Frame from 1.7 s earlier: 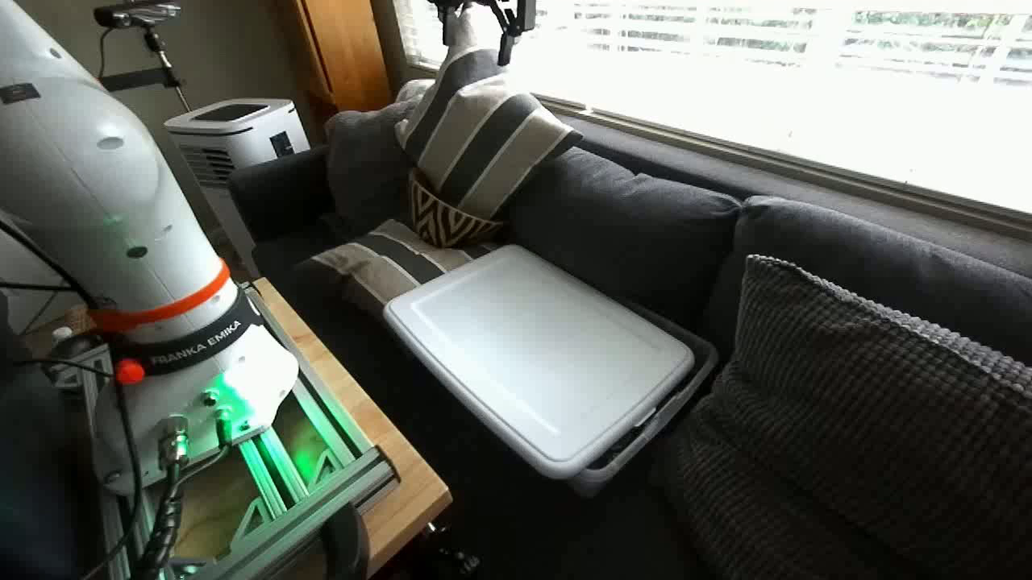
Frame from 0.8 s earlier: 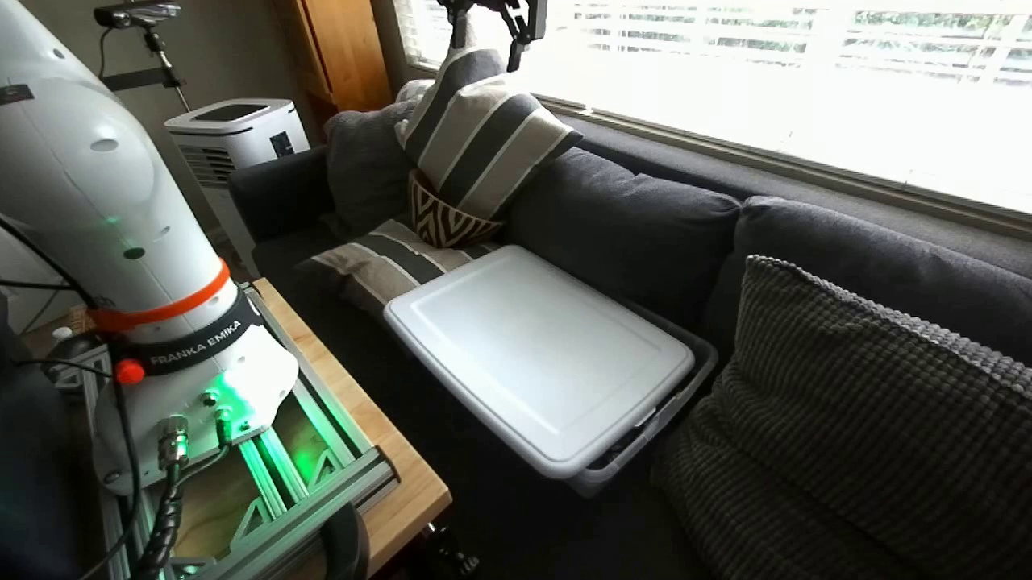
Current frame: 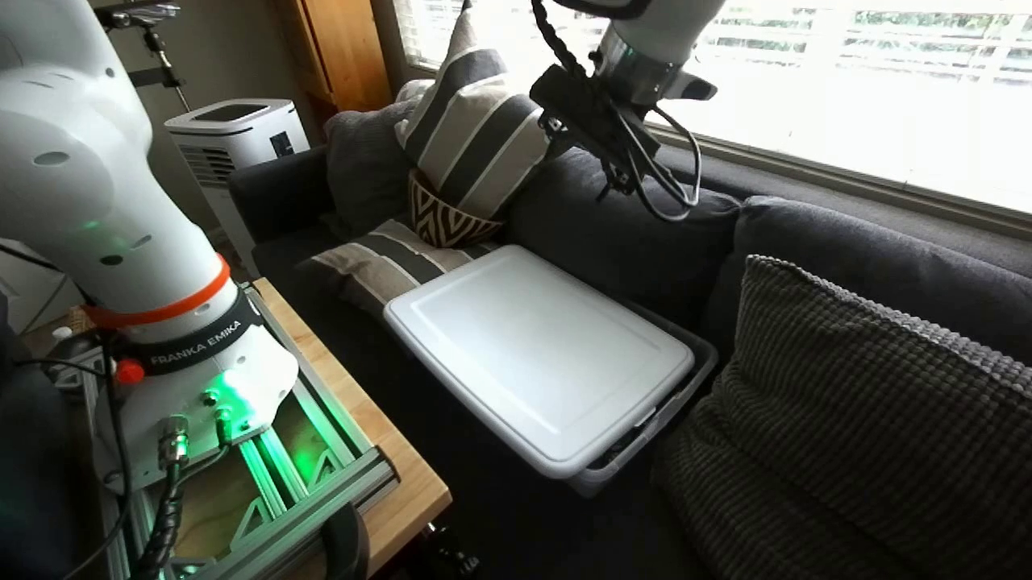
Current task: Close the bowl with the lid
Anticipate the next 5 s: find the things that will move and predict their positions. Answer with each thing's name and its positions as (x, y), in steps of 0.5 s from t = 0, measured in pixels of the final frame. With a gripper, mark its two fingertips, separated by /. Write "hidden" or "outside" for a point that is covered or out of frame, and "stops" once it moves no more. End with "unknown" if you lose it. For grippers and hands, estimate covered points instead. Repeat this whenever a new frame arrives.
gripper: (598, 204)/(551, 166) (599, 283)/(565, 240) (594, 309)/(565, 263) (595, 307)/(566, 261) (613, 340)/(587, 291) (629, 394)/(604, 343) (635, 419)/(608, 370) (625, 427)/(596, 381) (622, 441)/(594, 393) stops

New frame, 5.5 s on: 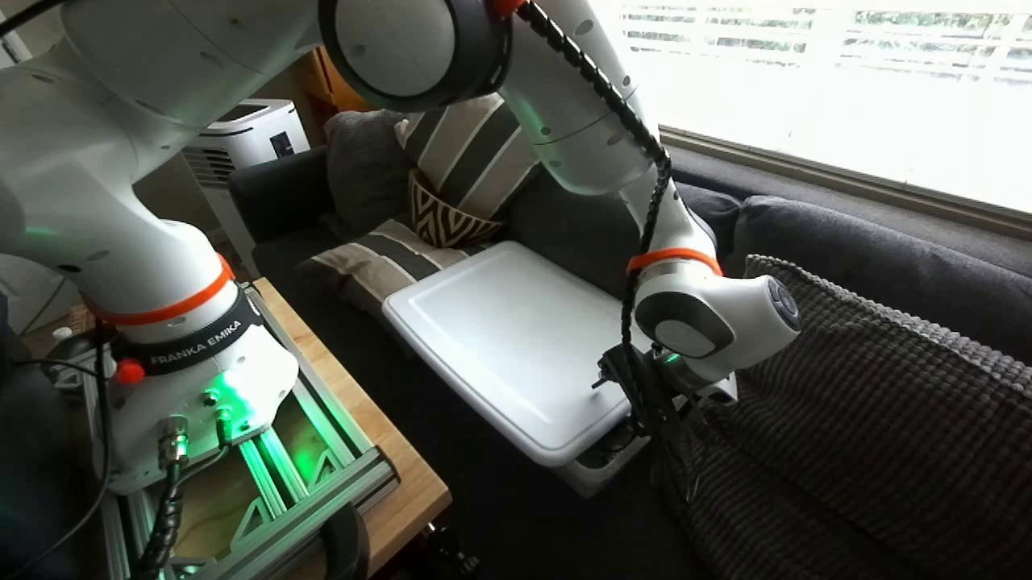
white plastic lid: (534, 346) (531, 342) (531, 339) (531, 337) (539, 340) (548, 343) (552, 349) (551, 355) stops
gripper: (616, 427)/(595, 390) (610, 419)/(591, 383) (607, 417)/(587, 374) (605, 405)/(594, 380) (610, 383)/(604, 368) (634, 391)/(629, 378) (636, 396)/(631, 382) (666, 429)/(654, 389) (700, 448)/(685, 391) (662, 417)/(660, 363) (645, 401)/(648, 351)

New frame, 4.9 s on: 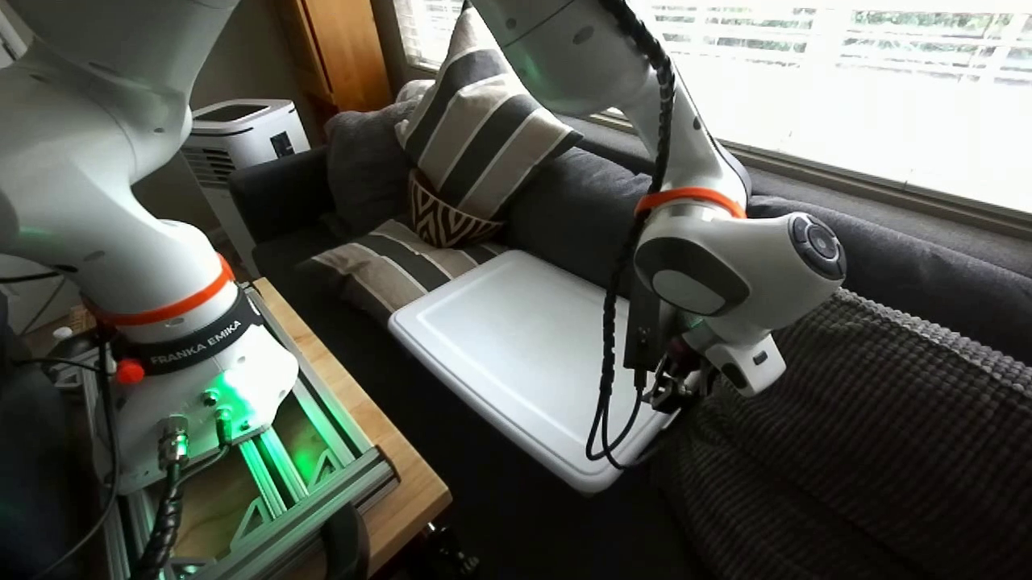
gripper: (647, 402)/(649, 351) (649, 395)/(651, 346) (656, 352)/(666, 316) (649, 348)/(661, 321) (656, 371)/(665, 346) (667, 375)/(674, 348) (674, 382)/(681, 354) (680, 376)/(690, 347) (672, 374)/(685, 346) (663, 377)/(679, 351) (664, 379)/(680, 354)

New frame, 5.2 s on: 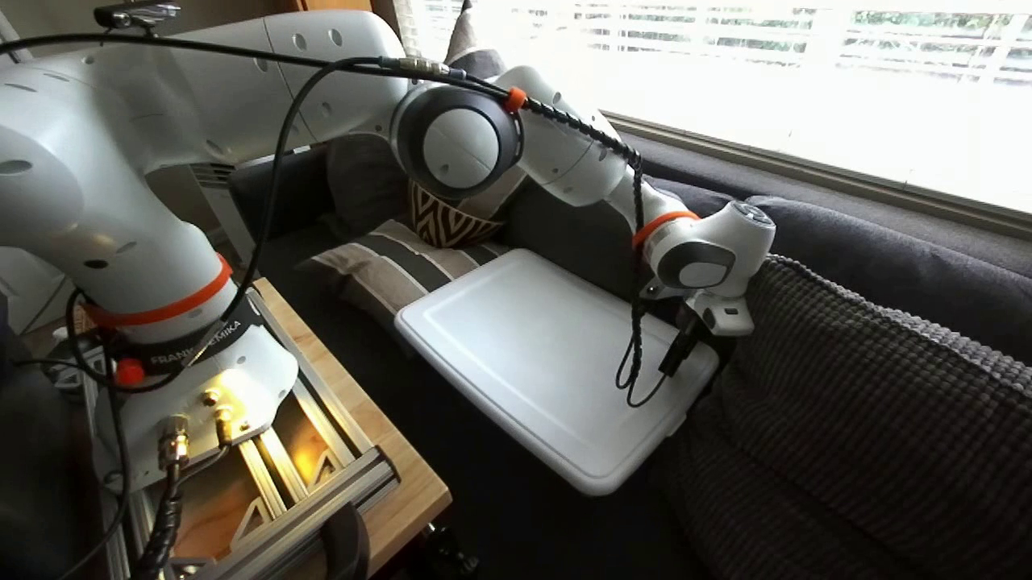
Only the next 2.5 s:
gripper: (665, 380)/(681, 356) (668, 378)/(683, 354) (669, 378)/(682, 352) (689, 373)/(687, 340) (676, 347)/(655, 316) (625, 323)/(590, 299)

